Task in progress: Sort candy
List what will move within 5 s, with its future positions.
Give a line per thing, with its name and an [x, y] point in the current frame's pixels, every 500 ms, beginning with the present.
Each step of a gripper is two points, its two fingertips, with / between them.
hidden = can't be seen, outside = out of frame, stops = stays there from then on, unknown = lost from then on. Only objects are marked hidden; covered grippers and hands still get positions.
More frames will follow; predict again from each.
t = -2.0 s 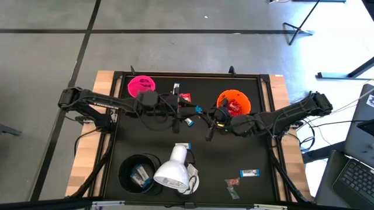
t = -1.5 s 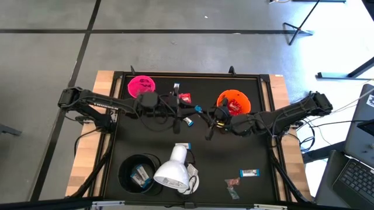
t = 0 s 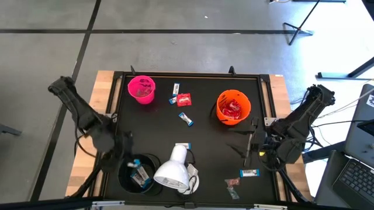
blue and white candy bar: [134, 163] [137, 172] stops
left gripper: [134, 163]/[131, 164] [144, 162]/[134, 169] [143, 154]/[130, 163] [147, 128]/[146, 137] [160, 117]/[158, 126] [165, 114]/[165, 122] stops
right gripper: [228, 130]/[226, 144] [232, 137]/[228, 151] [229, 149]/[230, 162] [233, 159]/[236, 170] [238, 165]/[240, 176] [244, 167]/[246, 178] [246, 167]/[248, 177] [248, 168]/[250, 175] [250, 167]/[251, 173] [250, 165]/[251, 170] [247, 167]/[247, 171]

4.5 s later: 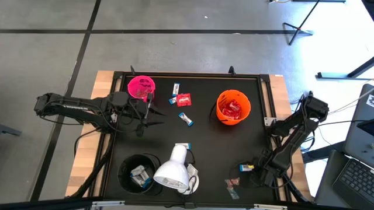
blue and white candy bar: [248, 167] [243, 169] [235, 163] [221, 153] [209, 137] [200, 119] [196, 110] [196, 107] [196, 107] [190, 107] [178, 109]
left gripper: [166, 116]/[165, 122] [166, 116]/[165, 122] [165, 114]/[165, 122] [166, 112]/[165, 120] [171, 112]/[169, 120] [179, 109]/[178, 117] [186, 105]/[185, 113] [193, 104]/[193, 111] [193, 105]/[192, 109] [186, 106]/[186, 108] [173, 107]/[173, 109]
right gripper: [250, 165]/[251, 170] [247, 167]/[247, 171] [240, 161]/[240, 165] [227, 151]/[227, 154] [215, 135]/[215, 138] [206, 119]/[205, 121] [203, 111]/[201, 113] [203, 109]/[202, 111] [203, 108]/[201, 111] [207, 112]/[203, 118] [216, 125]/[211, 133]

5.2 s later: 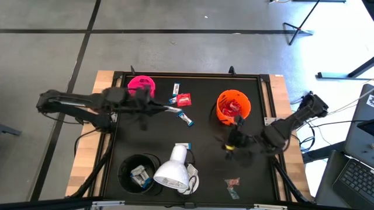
blue and white candy bar: [174, 110] [146, 133] [140, 155] [141, 169] stops
left gripper: [168, 107]/[168, 110] [142, 129]/[141, 132] [138, 150]/[133, 153] [140, 162]/[131, 167] [142, 153]/[132, 159] [142, 137]/[139, 144] [145, 124]/[142, 131] [148, 122]/[146, 130] [150, 123]/[148, 130] [152, 124]/[150, 131] [154, 124]/[151, 131]
right gripper: [220, 131]/[214, 138] [228, 140]/[225, 149] [229, 141]/[226, 150] [230, 142]/[226, 151] [230, 142]/[226, 152] [229, 142]/[226, 152] [228, 145]/[225, 155] [226, 149]/[224, 159] [229, 162]/[226, 170] [231, 175]/[228, 182] [233, 182]/[230, 187]

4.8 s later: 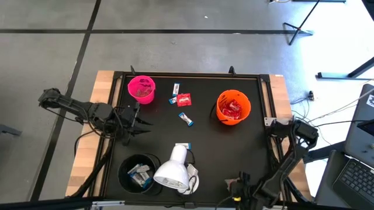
grey candy in clear wrapper: [233, 192] hidden [231, 184] [223, 168] [212, 148] [204, 137] [198, 132] [200, 128] [198, 120] stops
left gripper: [154, 124]/[151, 131] [154, 124]/[151, 131] [154, 122]/[152, 129] [158, 124]/[156, 130] [163, 126]/[161, 133] [165, 127]/[164, 134] [165, 127]/[164, 134] [166, 127]/[164, 134] [169, 124]/[167, 131] [179, 118]/[177, 126] [193, 112]/[191, 123]
right gripper: [233, 183]/[229, 189] [234, 182]/[232, 185] [233, 181]/[232, 184] [224, 166]/[223, 168] [213, 147]/[212, 149] [205, 136]/[204, 138] [199, 130]/[197, 133] [200, 126]/[199, 129] [198, 118]/[198, 121] stops

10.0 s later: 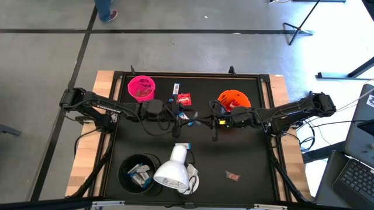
grey candy in clear wrapper: [196, 118] [197, 119] [197, 119] [194, 121] [190, 124] stops
left gripper: [196, 110]/[196, 120] [197, 113]/[197, 118] [197, 114]/[197, 116] [195, 114]/[195, 116] [194, 114]/[194, 116] [194, 115]/[194, 117] [194, 115]/[194, 117] [194, 114]/[194, 116] [194, 114]/[194, 116] [192, 116]/[192, 118] [189, 122]/[188, 124]
right gripper: [196, 118]/[196, 120] [196, 118]/[196, 120] [196, 117]/[196, 120] [197, 118]/[197, 122] [199, 120]/[199, 126] [201, 122]/[201, 128] [202, 122]/[201, 128] [202, 122]/[201, 128] [202, 123]/[201, 128] [205, 123]/[204, 129] [209, 124]/[208, 130]

